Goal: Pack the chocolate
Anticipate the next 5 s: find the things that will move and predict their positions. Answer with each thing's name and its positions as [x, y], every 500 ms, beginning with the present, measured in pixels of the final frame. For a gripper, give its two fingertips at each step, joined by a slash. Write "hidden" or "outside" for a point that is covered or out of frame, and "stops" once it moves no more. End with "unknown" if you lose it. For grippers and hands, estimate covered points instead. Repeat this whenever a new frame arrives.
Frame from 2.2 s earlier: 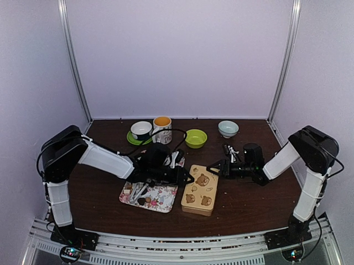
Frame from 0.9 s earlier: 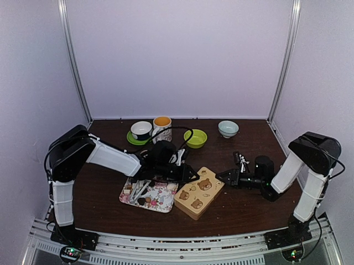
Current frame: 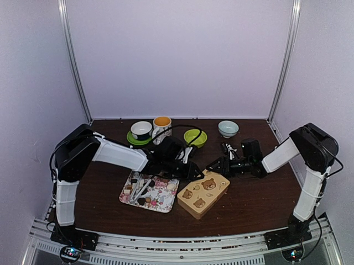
robot's left gripper: [199, 178]/[203, 178] [200, 177]/[205, 177] [202, 176]/[207, 176] [192, 171]/[202, 174] [194, 195]/[194, 195] [205, 206]/[205, 206] [205, 216]/[205, 216] [200, 211]/[200, 211] [201, 197]/[201, 197] [198, 201]/[198, 201] [199, 202]/[199, 202]
robot's right gripper: [207, 168]/[211, 171] [207, 168]/[208, 169] [210, 167]/[212, 168] [218, 167]/[224, 169] [226, 170]/[229, 171] [210, 160]/[210, 160] [204, 168]/[204, 168] [207, 161]/[207, 161] [209, 169]/[209, 169] [207, 169]/[207, 169] [219, 181]/[219, 181]

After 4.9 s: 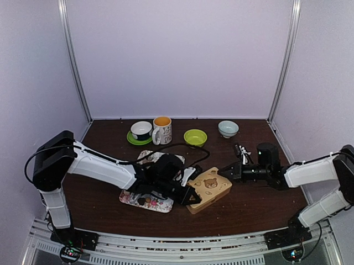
robot's left gripper: [199, 202]/[199, 202] [188, 189]/[188, 189] [187, 181]/[187, 181] [193, 183]/[193, 183] [207, 170]/[207, 170] [205, 169]/[205, 169] [151, 133]/[157, 134] [99, 135]/[118, 136] [77, 145]/[98, 148] [72, 144]/[92, 146] [73, 144]/[93, 146]
robot's right gripper: [218, 173]/[218, 173] [210, 191]/[210, 191] [203, 196]/[203, 196] [200, 199]/[200, 199] [194, 202]/[194, 202] [200, 195]/[200, 195] [244, 151]/[248, 151] [253, 136]/[274, 136] [263, 136]/[281, 137] [265, 142]/[285, 143] [268, 140]/[287, 142]

